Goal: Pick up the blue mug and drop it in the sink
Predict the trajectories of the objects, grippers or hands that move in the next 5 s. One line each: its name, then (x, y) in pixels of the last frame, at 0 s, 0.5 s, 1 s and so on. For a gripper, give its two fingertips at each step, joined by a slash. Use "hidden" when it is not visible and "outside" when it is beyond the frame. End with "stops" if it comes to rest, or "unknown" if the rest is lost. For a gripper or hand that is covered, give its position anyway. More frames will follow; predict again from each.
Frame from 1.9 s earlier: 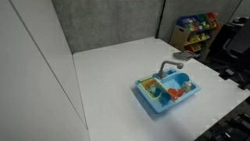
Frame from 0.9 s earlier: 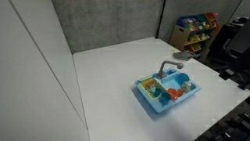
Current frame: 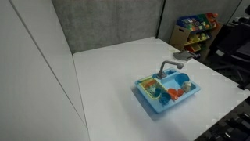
gripper: (227, 55)/(214, 61) (211, 53)/(197, 59) (196, 61)/(182, 66) (193, 63)/(180, 68) (191, 68)/(178, 73) (186, 73)/(174, 78) (185, 79)/(173, 84) (182, 79)/(171, 84) (180, 79)/(169, 85) (181, 82)/(170, 89) (177, 87)/(166, 94)

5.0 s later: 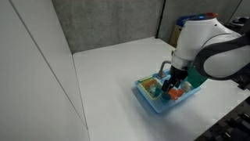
blue mug: (165, 99) (165, 99) (165, 99) (165, 99) (165, 99) (165, 99) (163, 99) (161, 98) (161, 94) (163, 90) (168, 86)
gripper: (177, 87)/(166, 94) (171, 89)/(160, 96) (169, 92)/(159, 99) (168, 94)/(158, 101) (166, 95)/(156, 102) (165, 96)/(155, 103) (161, 99)/(156, 102) (159, 97)/(158, 98) (158, 94)/(158, 94) (160, 90)/(160, 90) (165, 86)/(165, 86)

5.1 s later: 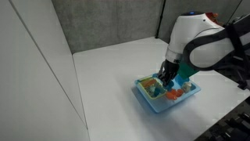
blue mug: (168, 85) (174, 84) (179, 83) (185, 82) (189, 80) (191, 78) (192, 77) (193, 76) (193, 75) (192, 71) (189, 67)
gripper: (166, 85)/(165, 85) (171, 82)/(170, 83) (177, 83)/(176, 83) (182, 83)/(182, 83) (186, 80)/(185, 80) (189, 77)/(188, 77) (190, 75)/(189, 75) (190, 75)/(189, 75) (190, 75)/(189, 75) (190, 70)/(189, 70) (186, 66)/(185, 66)

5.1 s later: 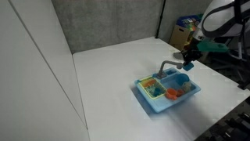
blue mug: (188, 66) (184, 68) (182, 70) (179, 79) (178, 83) (177, 85) stops
gripper: (185, 66)/(185, 66) (181, 68)/(180, 68) (179, 70)/(179, 70) (179, 72)/(178, 72) (183, 71)/(175, 71) (189, 69)/(176, 68) (194, 68)/(181, 67) (199, 65)/(186, 64) (205, 63)/(192, 63) (209, 62)/(197, 64) (210, 62)/(199, 64)

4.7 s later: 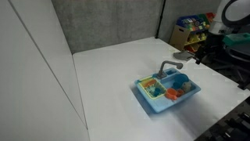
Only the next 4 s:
gripper: (210, 62)/(198, 64) (210, 62)/(199, 64) (210, 60)/(198, 63) (213, 56)/(201, 59) (225, 55)/(214, 58) (238, 53)/(227, 57) (247, 50)/(237, 53) (248, 48)/(239, 51) (248, 48)/(239, 51)

